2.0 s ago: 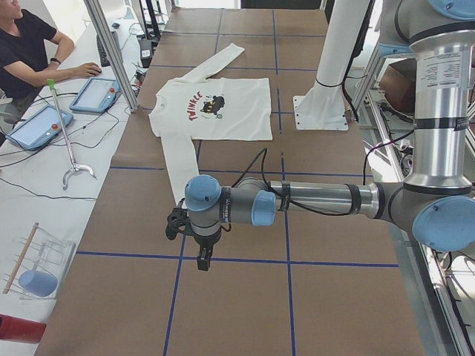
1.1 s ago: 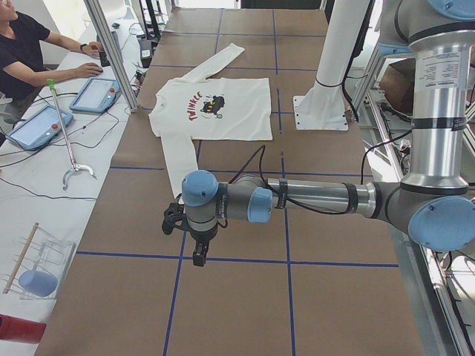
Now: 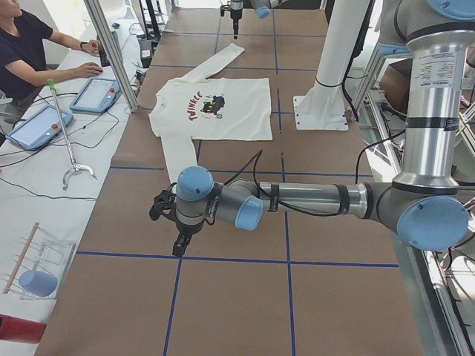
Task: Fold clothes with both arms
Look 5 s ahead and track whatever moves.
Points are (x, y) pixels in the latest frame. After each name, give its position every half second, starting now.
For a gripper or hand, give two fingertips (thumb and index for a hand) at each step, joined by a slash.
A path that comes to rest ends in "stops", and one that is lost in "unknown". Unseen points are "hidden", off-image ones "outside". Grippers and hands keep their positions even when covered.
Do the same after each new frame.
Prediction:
robot's left gripper: (181, 252)/(193, 228) (182, 253)/(194, 229) (181, 253)/(193, 229) (181, 252)/(193, 228) (181, 252)/(193, 228) (180, 252)/(193, 228) (180, 251)/(192, 227) (177, 248)/(190, 224) (173, 245)/(186, 221) stops
robot's right gripper: (236, 39)/(236, 32) (240, 48)/(240, 40) (239, 50)/(239, 43) (239, 50)/(239, 43) (239, 51)/(239, 44) (239, 50)/(239, 47) (238, 48)/(238, 48) (230, 47)/(230, 47) (212, 52)/(212, 52) (191, 64)/(191, 64) (190, 83)/(190, 82)

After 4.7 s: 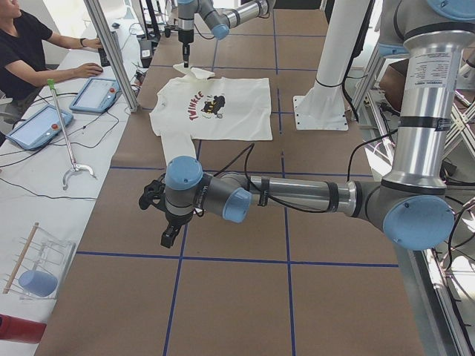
hand on the left: (97, 47)/(104, 45) (97, 48)/(103, 45) (97, 48)/(103, 45) (83, 40)/(87, 35) (52, 21)/(55, 14) (36, 14)/(34, 6) (32, 13)/(28, 4) stops
robot's left gripper: (170, 243)/(184, 220) (170, 244)/(184, 220) (171, 245)/(184, 221) (171, 246)/(184, 223) (172, 251)/(185, 227) (176, 240)/(185, 217) (189, 222)/(191, 200) (199, 214)/(197, 195) (195, 216)/(193, 197) (195, 218)/(194, 200) (198, 219)/(196, 202)
robot's right gripper: (187, 69)/(187, 68) (192, 86)/(191, 86) (195, 93)/(195, 93) (205, 106)/(205, 105) (209, 114)/(206, 108) (209, 112)/(207, 103) (203, 85)/(204, 75) (205, 57)/(204, 49) (206, 45)/(206, 38) stops

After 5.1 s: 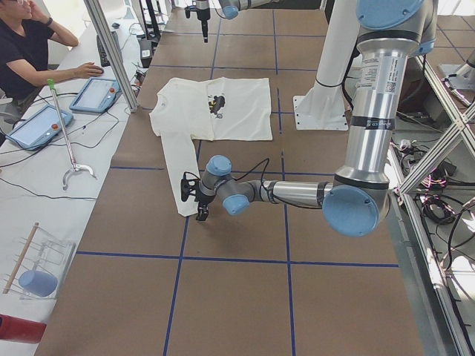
white long-sleeve printed shirt: (206, 120) (206, 120) (206, 120) (206, 119) (208, 115) (209, 112) (211, 110) stops
robot's left gripper: (198, 219)/(196, 202) (197, 216)/(196, 204) (195, 209)/(195, 204) (192, 193)/(192, 192) (181, 141)/(181, 141) (186, 77)/(186, 77) (202, 62)/(202, 61) (209, 61)/(209, 60) (218, 65)/(217, 54) (217, 79)/(218, 64) (217, 92)/(220, 78)
robot's right gripper: (207, 43)/(206, 36) (207, 43)/(206, 36) (207, 43)/(206, 36) (208, 42)/(208, 35) (216, 36)/(215, 29) (223, 34)/(222, 27) (223, 34)/(222, 27) (223, 34)/(222, 27) (223, 35)/(222, 28) (224, 37)/(224, 31) (233, 52)/(235, 46)

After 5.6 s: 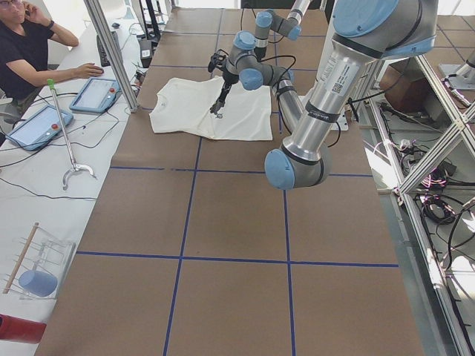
robot's left gripper: (221, 102)/(227, 88) (221, 101)/(227, 87) (221, 101)/(227, 87) (221, 101)/(227, 88) (222, 104)/(228, 90) (244, 121)/(242, 106) (263, 138)/(259, 127) (266, 141)/(263, 131) (268, 142)/(265, 133) (269, 141)/(266, 134) (268, 140)/(267, 136)
robot's right gripper: (255, 79)/(257, 71) (261, 82)/(262, 74) (264, 82)/(265, 76) (265, 82)/(265, 80) (264, 81)/(264, 81) (264, 79)/(264, 78) (262, 77)/(262, 77) stops

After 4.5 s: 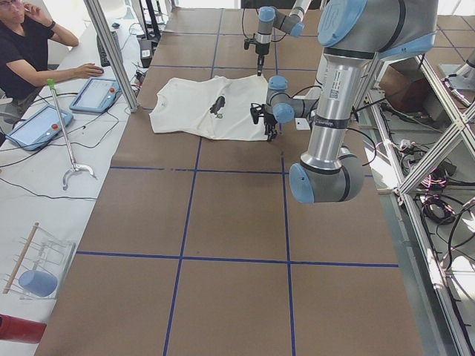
white long-sleeve printed shirt: (212, 108) (214, 106) (217, 105) (219, 103) (235, 104) (235, 107) (229, 109) (224, 109) (220, 110) stops
hand on the left: (26, 14)/(21, 5) (26, 14)/(21, 5) (25, 13)/(20, 4) (25, 13)/(20, 4) (26, 11)/(21, 3) (26, 11)/(21, 2) (27, 11)/(22, 3) (30, 12)/(25, 3) (36, 17)/(32, 9) (48, 27)/(47, 24) (61, 38)/(63, 39)
robot's left gripper: (269, 141)/(266, 134) (268, 140)/(267, 136) (268, 134)/(268, 133) (275, 117)/(275, 117) (296, 102)/(296, 101) (296, 100)/(296, 100) (267, 107)/(267, 107) (240, 115)/(240, 114) (212, 125)/(212, 125) (197, 137)/(197, 136) (194, 137)/(194, 136)
robot's right gripper: (259, 76)/(259, 76) (259, 76)/(259, 76) (260, 75)/(260, 75) (267, 68)/(267, 68) (282, 56)/(282, 56) (279, 58)/(278, 58) (250, 61)/(250, 61) (227, 60)/(226, 60) (212, 65)/(212, 64) (203, 70)/(203, 70) (201, 71)/(201, 71)

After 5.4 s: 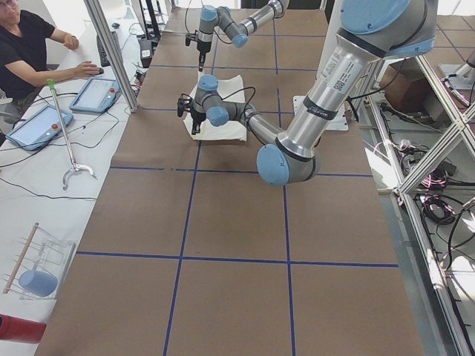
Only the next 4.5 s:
white long-sleeve printed shirt: (217, 109) (217, 109) (217, 109) (217, 109) (217, 110) (223, 107) (232, 102) (240, 98) (248, 96) (256, 95)
hand on the left: (70, 46)/(73, 50) (61, 59)/(66, 59) (58, 62)/(64, 60) (59, 58)/(66, 56) (61, 55)/(68, 52) stops
hand on the right: (92, 64)/(100, 69) (84, 58)/(91, 57) (77, 55)/(83, 51) (69, 53)/(76, 51) (62, 51)/(69, 50) (59, 50)/(67, 49) stops
robot's left gripper: (194, 134)/(194, 133) (194, 137)/(194, 127) (196, 133)/(196, 119) (199, 129)/(200, 114) (200, 130)/(200, 116) (200, 132)/(201, 117) (200, 132)/(201, 118) (200, 131)/(201, 116) (201, 127)/(202, 112) (208, 126)/(209, 111)
robot's right gripper: (201, 71)/(201, 71) (201, 72)/(202, 70) (215, 70)/(216, 63) (231, 77)/(233, 70) (240, 80)/(242, 73) (242, 81)/(243, 79) (245, 78)/(245, 78) (273, 71)/(273, 71) (297, 75)/(297, 74) (294, 73)/(294, 73)

